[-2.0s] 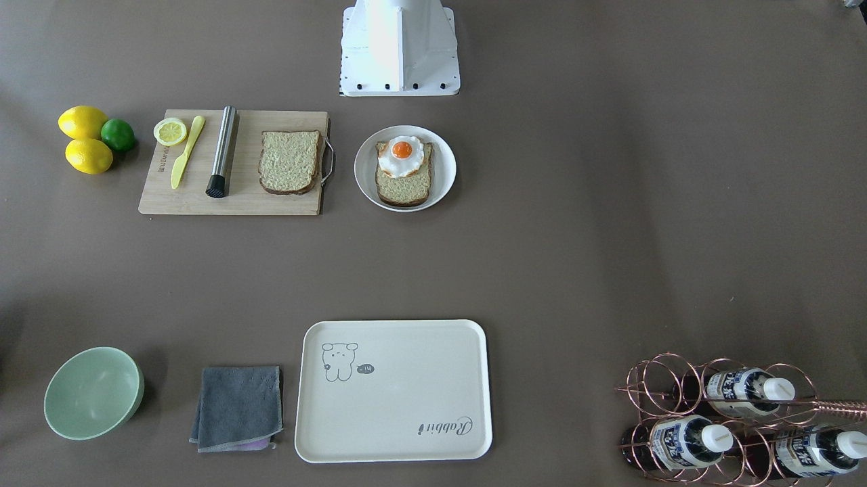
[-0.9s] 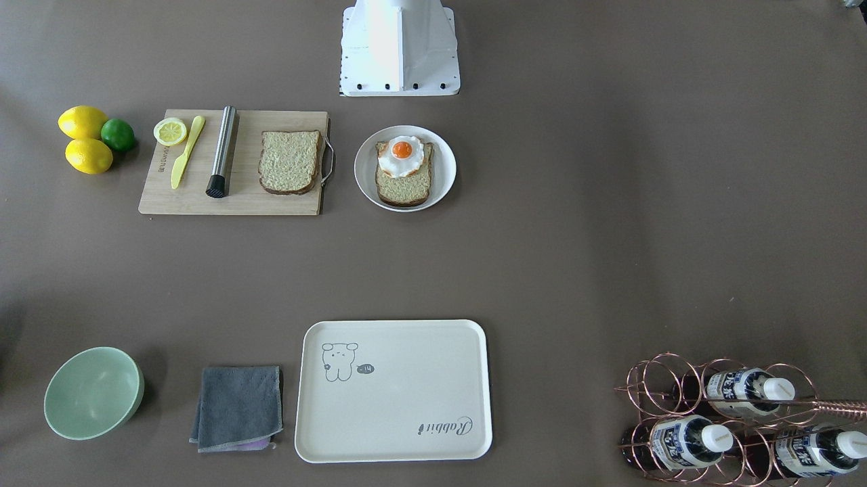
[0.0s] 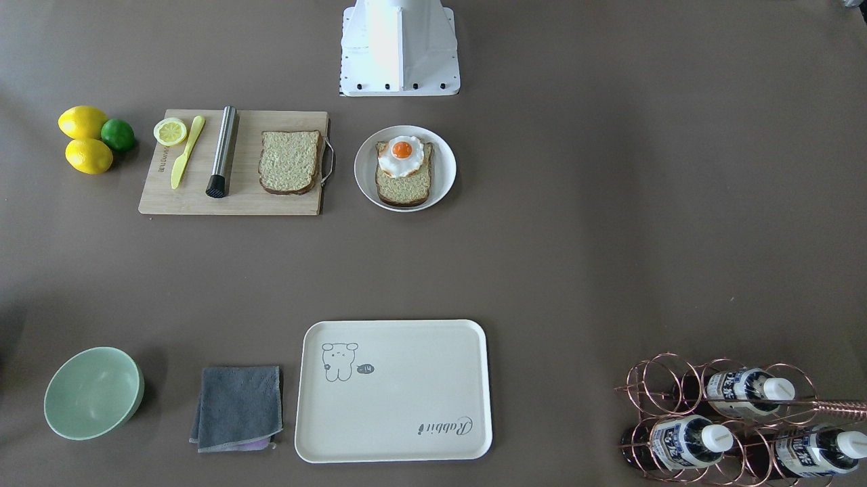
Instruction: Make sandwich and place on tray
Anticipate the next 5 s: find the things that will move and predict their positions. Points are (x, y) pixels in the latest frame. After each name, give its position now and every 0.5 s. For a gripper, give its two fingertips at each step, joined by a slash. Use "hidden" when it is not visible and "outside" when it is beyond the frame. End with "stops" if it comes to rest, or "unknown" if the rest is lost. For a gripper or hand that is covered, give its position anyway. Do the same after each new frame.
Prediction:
robot's left gripper: outside outside outside/(851, 198) (794, 217)/(740, 191) (689, 208)/(642, 183) (646, 209)/(600, 184) stops
robot's right gripper: outside outside outside (95, 201)/(45, 208) (198, 175)/(153, 179) (253, 166)/(212, 168) (273, 164)/(240, 167) (278, 163)/(247, 166) (280, 162)/(252, 164) (282, 164)/(270, 164) (280, 163)/(274, 163)

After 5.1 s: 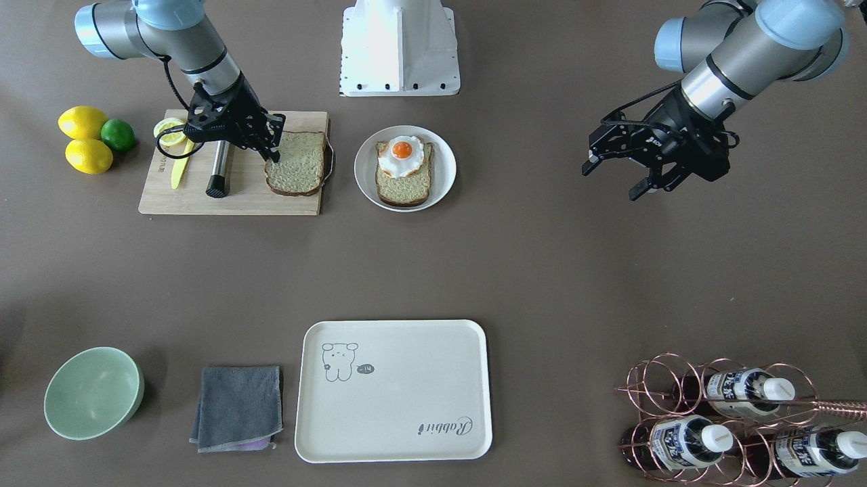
plain bread slice: (295, 162) (311, 159) (329, 157) (358, 157) (387, 157) (402, 157) stops
robot's left gripper: (642, 208)/(596, 183) (642, 209)/(596, 184) (642, 209)/(597, 185) (644, 211)/(598, 186) (643, 214)/(598, 190) (639, 220)/(593, 197) (638, 221)/(592, 197) (620, 214)/(575, 193) (562, 201)/(517, 183) (505, 184)/(461, 167) (495, 174)/(453, 159)
robot's right gripper: (279, 162)/(273, 163) (272, 156)/(270, 156) (313, 155)/(311, 155) (375, 150)/(372, 151) (388, 156)/(386, 156) (387, 157)/(384, 158) (392, 158)/(359, 167) (305, 192)/(260, 199) (153, 222)/(101, 227) outside outside

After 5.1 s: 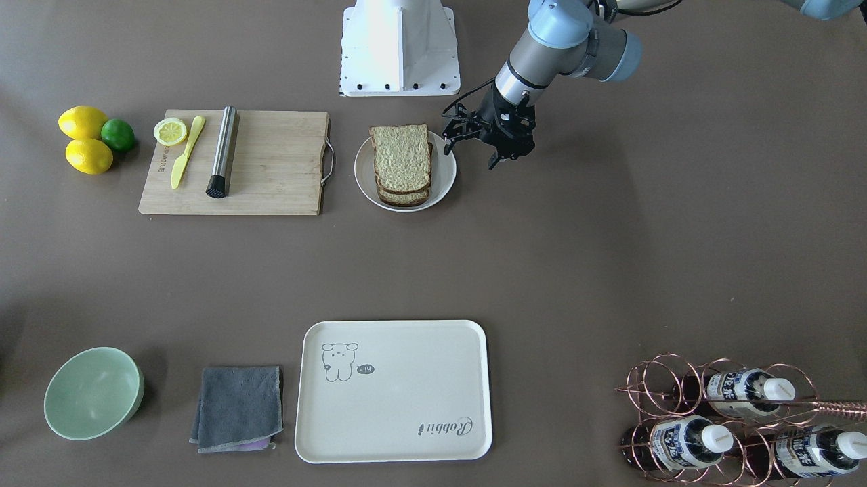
plain bread slice: (401, 158) (401, 158) (401, 158) (401, 158) (405, 147) (408, 136) (405, 137) (406, 147) (410, 175) (410, 247) (409, 319)
round white plate: (405, 168) (405, 168) (405, 168) (405, 167) (404, 164) (404, 160) (402, 161) (404, 172) (410, 202) (412, 276) (415, 351)
bread slice with egg topping: (404, 173) (404, 173) (404, 173) (404, 173) (402, 168) (400, 163) (398, 164) (399, 176) (404, 206) (407, 279) (409, 351)
robot's left gripper: (494, 172)/(451, 157) (486, 168)/(446, 154) (480, 170)/(446, 158) (468, 169)/(452, 163) (462, 170)/(449, 165) (456, 170)/(455, 170) (456, 171)/(454, 171) (458, 180)/(457, 179) (466, 201)/(465, 200) (483, 266)/(481, 266) (488, 347)/(486, 347)

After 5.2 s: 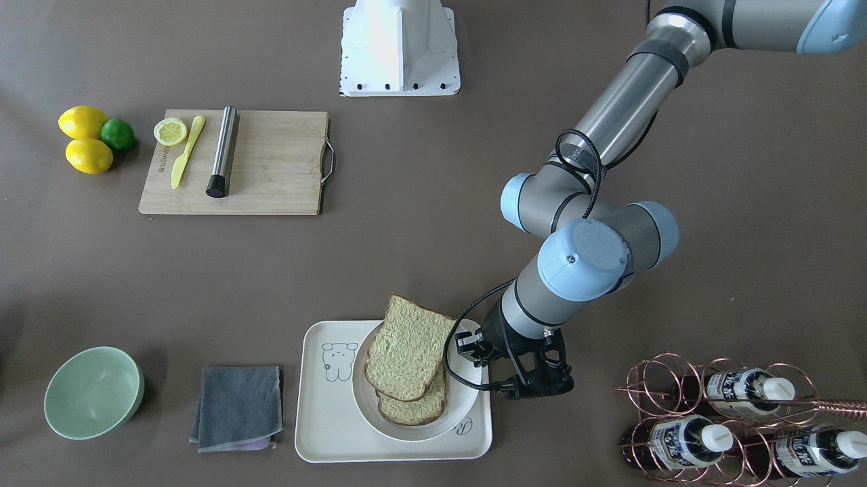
plain bread slice: (409, 348) (395, 354) (381, 360) (372, 365) (376, 368) stops
round white plate: (416, 380) (402, 387) (387, 393) stops
bread slice with egg topping: (410, 380) (396, 386) (382, 392) (373, 397) stops
robot's left gripper: (479, 375)/(478, 375) (460, 406)/(458, 406) (444, 403)/(442, 403) (438, 396)/(437, 396) (466, 396)/(427, 397) (509, 366)/(454, 363) (573, 270)/(522, 263) (734, 213)/(681, 198) outside/(852, 186) outside outside

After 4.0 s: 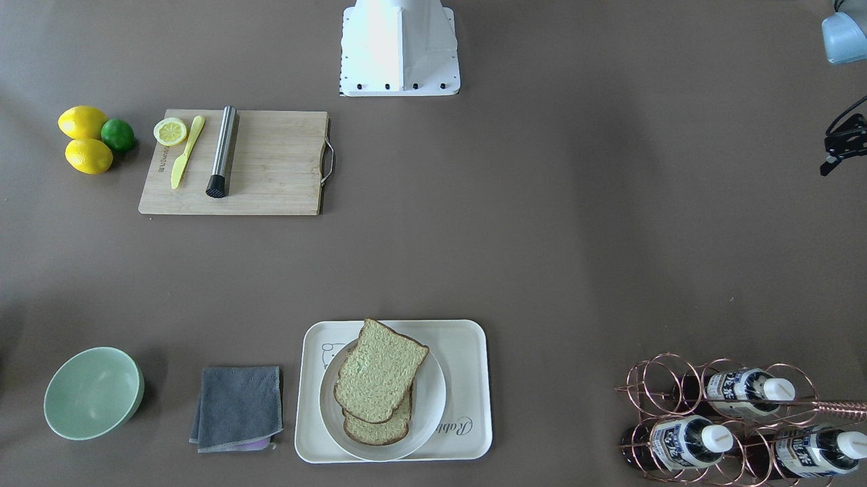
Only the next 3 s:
robot's left gripper: outside/(852, 186) outside outside outside outside stops

